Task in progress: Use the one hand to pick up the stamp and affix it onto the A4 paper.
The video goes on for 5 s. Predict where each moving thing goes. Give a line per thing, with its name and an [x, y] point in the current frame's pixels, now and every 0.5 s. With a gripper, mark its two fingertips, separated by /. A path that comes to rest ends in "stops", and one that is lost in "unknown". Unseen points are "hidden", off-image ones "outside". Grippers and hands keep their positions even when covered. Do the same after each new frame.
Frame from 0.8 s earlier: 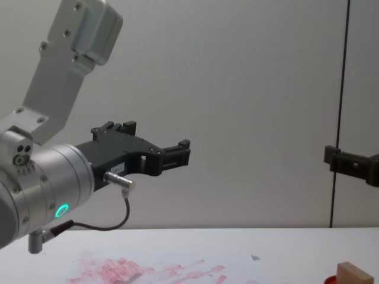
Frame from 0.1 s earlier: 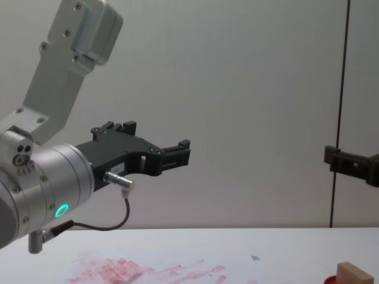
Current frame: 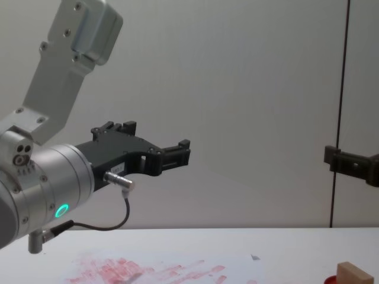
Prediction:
wooden block stamp: [355, 279] [355, 279] [355, 279] [355, 279] [355, 279] [355, 279] [352, 279] [348, 279] [338, 269] [299, 236] [241, 224]
right gripper: [329, 154]/[378, 145] [330, 154]/[378, 146] [347, 190]/[378, 179] [364, 225]/[378, 212] [356, 255]/[378, 240] [336, 271]/[378, 256] [334, 273]/[367, 263] [336, 273]/[354, 267] [327, 261]/[343, 256] [289, 226]/[305, 222] [232, 212]/[247, 209]

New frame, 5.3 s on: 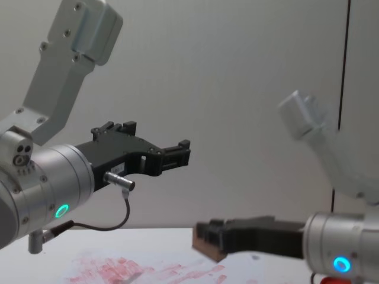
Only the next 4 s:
wooden block stamp: [210, 242] [197, 275] [193, 283] [197, 273] [234, 224] [310, 216] [324, 238] [337, 260] [348, 278]
right gripper: [201, 230]/[216, 227] [187, 269]/[203, 264] [183, 283]/[199, 278] [187, 270]/[203, 266] [225, 213]/[240, 210] [300, 205]/[316, 202] [313, 226]/[331, 221] [325, 247]/[345, 240] [335, 264]/[356, 256]

